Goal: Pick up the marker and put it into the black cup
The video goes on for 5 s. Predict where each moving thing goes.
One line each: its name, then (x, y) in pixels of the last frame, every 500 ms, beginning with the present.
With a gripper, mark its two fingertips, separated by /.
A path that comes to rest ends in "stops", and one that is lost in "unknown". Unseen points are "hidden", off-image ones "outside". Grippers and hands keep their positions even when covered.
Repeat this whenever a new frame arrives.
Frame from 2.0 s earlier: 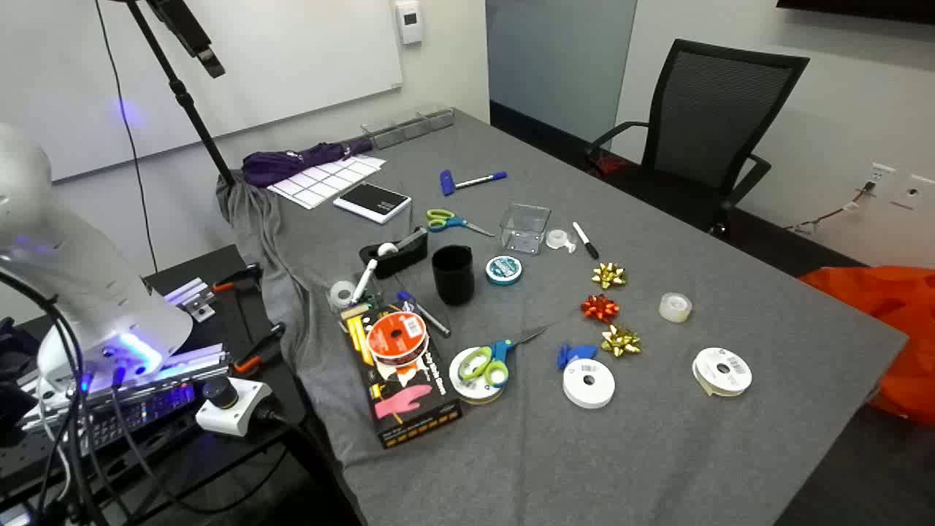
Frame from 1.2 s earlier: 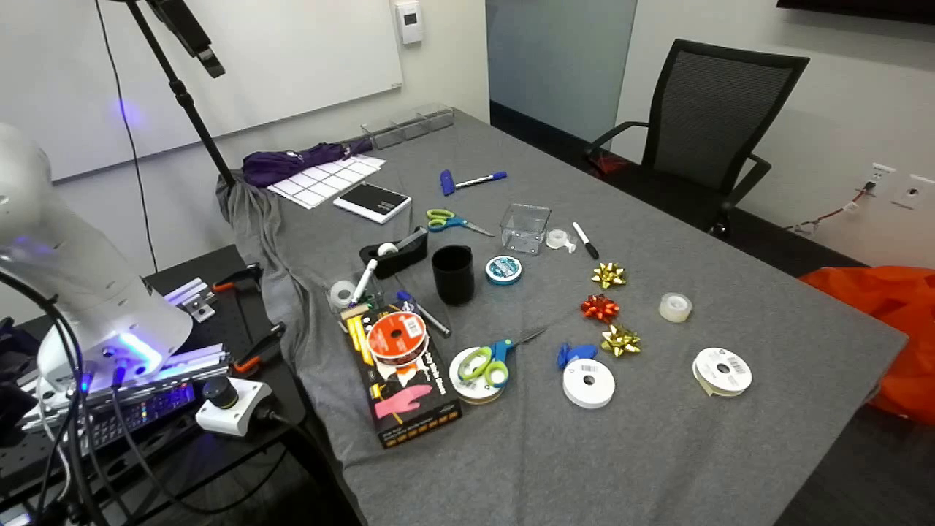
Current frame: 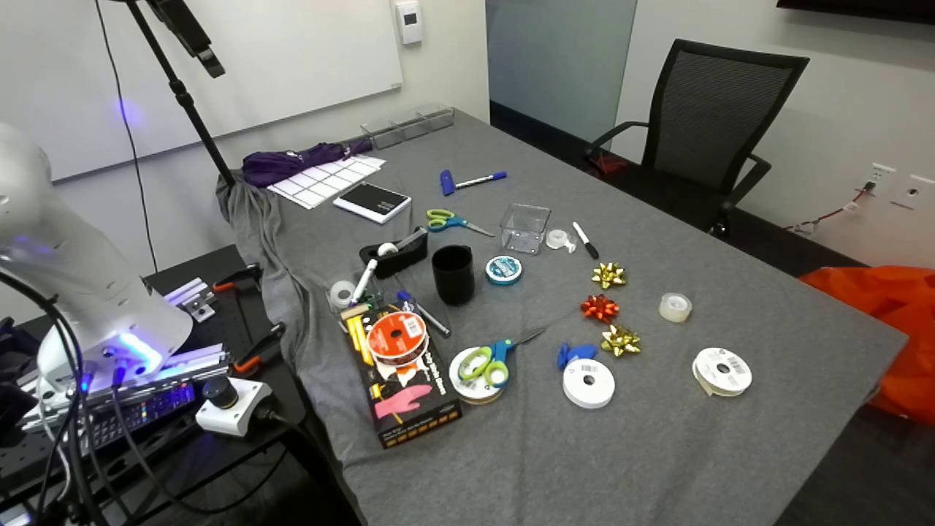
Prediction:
gripper: (219, 70)/(199, 53) (233, 82)/(214, 64) (263, 135)/(248, 116) (290, 167)/(281, 153) (307, 206)/(299, 193) (310, 206)/(301, 193) (347, 232)/(330, 215) (349, 274)/(328, 248) (364, 276)/(342, 250) (365, 281)/(348, 260) (364, 283)/(352, 268)

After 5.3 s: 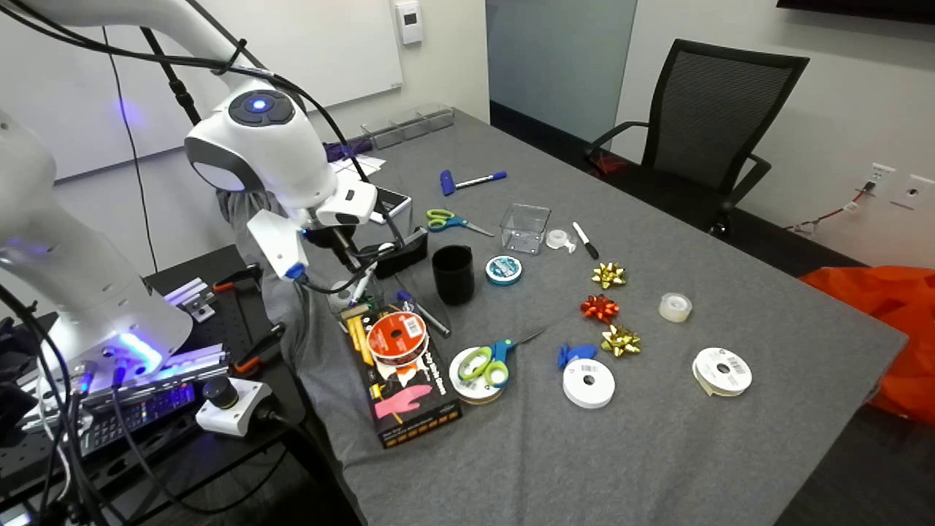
white marker: (362, 283) (362, 283) (362, 283) (362, 283) (364, 286) (364, 286) (369, 261) (375, 234) (385, 209) (424, 197) (453, 218)
gripper: (361, 278)/(357, 273) (358, 281)/(356, 279) (364, 292)/(352, 279) (372, 289)/(362, 278) (372, 296)/(368, 292) (371, 299)/(367, 294) (366, 291)/(362, 287) (370, 260)/(366, 255) (396, 210)/(393, 205) (439, 179)/(437, 173) (466, 227)/(463, 221)

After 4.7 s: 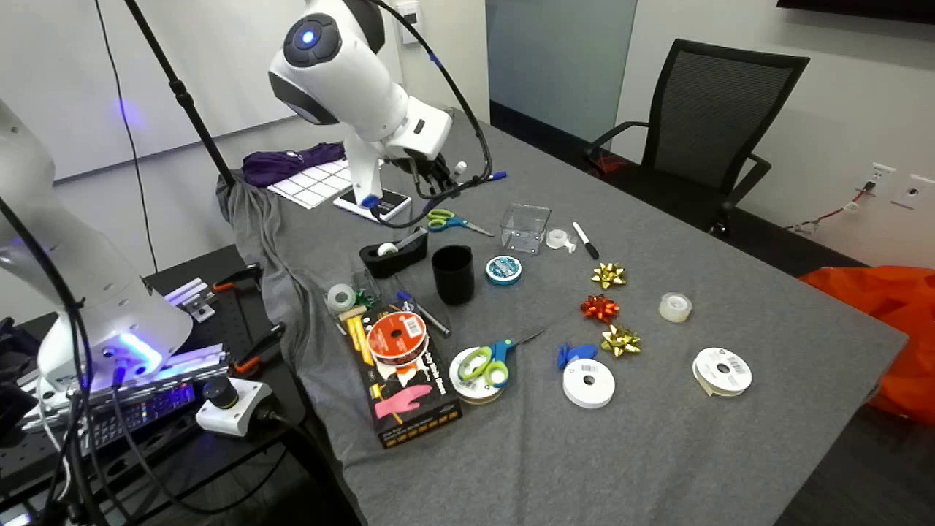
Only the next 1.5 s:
white marker: (443, 191) (460, 240) (460, 269) (460, 270)
gripper: (455, 196)/(453, 190) (471, 247)/(468, 241) (475, 271)/(469, 259) (476, 282)/(462, 254)

